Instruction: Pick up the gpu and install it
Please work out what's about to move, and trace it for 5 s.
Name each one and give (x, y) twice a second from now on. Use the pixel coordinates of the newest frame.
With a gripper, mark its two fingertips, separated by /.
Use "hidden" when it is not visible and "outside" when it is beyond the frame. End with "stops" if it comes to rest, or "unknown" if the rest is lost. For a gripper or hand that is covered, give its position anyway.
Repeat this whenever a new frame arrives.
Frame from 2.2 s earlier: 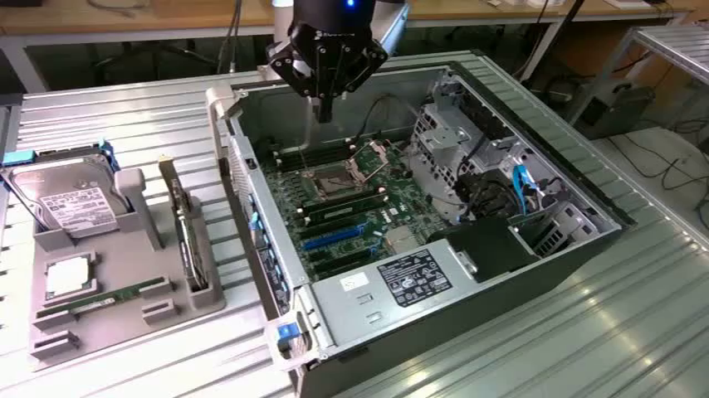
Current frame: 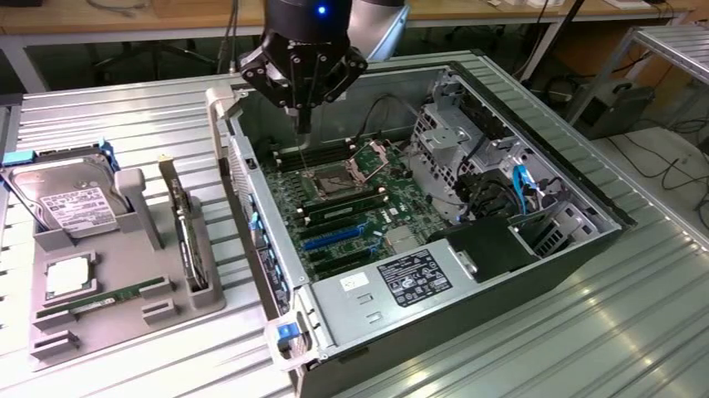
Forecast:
gripper: (305, 128)/(304, 129) (290, 136)/(290, 136) (268, 143)/(268, 143) (248, 149)/(248, 149) (226, 159)/(225, 159) (205, 169)/(205, 169) (184, 178)/(184, 178) (171, 184)/(170, 185) stops

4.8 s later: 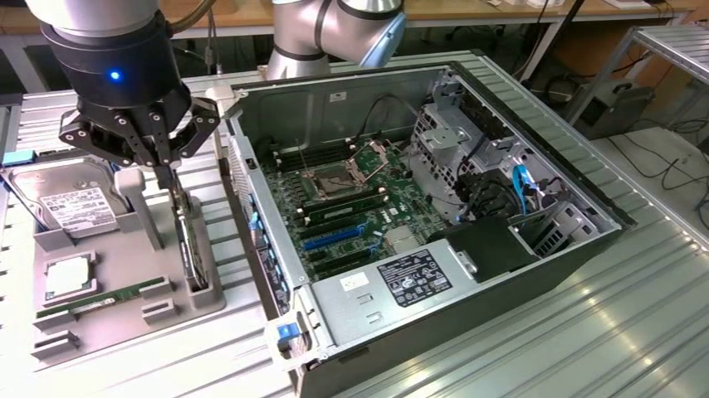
gripper: (171, 184)/(170, 185) (178, 183)/(163, 186) (188, 186)/(156, 192) (190, 192)/(158, 197) (191, 197)/(160, 203) (191, 201)/(161, 207) (191, 206)/(161, 212) (191, 212)/(162, 218) (193, 217)/(163, 223) (194, 222)/(165, 228) (195, 227)/(167, 232)

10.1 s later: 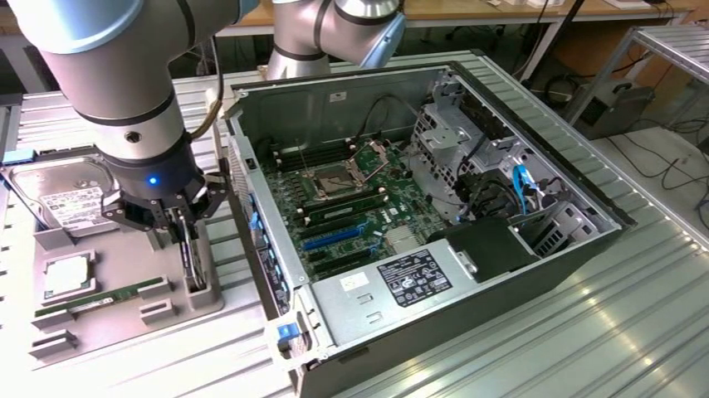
graphics card: (186, 231) (186, 231) (186, 229) (185, 225) (184, 221) (181, 207) (179, 195) (179, 183) (182, 171) (197, 161) (215, 150)
gripper: (194, 236)/(181, 239) (194, 235)/(181, 238) (193, 233)/(180, 236) (192, 230)/(178, 234) (191, 223)/(177, 226) (188, 209)/(174, 213) (185, 195)/(170, 198) (186, 182)/(170, 186) (190, 170)/(173, 173) (196, 157)/(179, 160) (208, 142)/(189, 145)

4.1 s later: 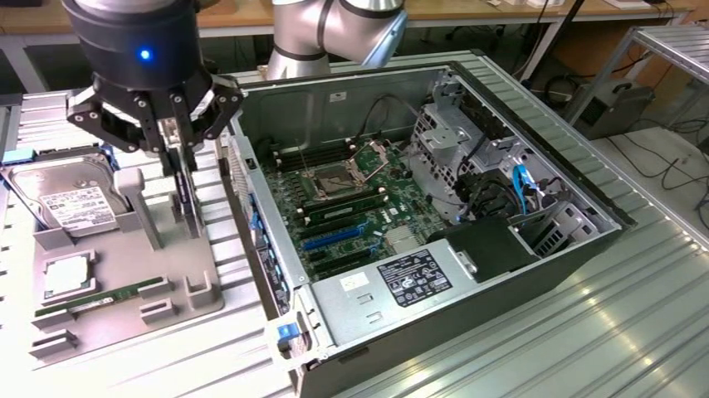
graphics card: (183, 169) (201, 159) (219, 148) (237, 138) (256, 129) (279, 128) (302, 128) (323, 128) (341, 130) (365, 130) (382, 131)
gripper: (191, 167)/(173, 171) (198, 154)/(180, 158) (210, 139)/(192, 142) (230, 124)/(211, 126) (260, 117)/(241, 119) (283, 114)/(266, 116) (306, 112)/(290, 114) (327, 114)/(312, 115) (348, 116)/(334, 118) (371, 119)/(358, 121) (389, 122)/(377, 124)

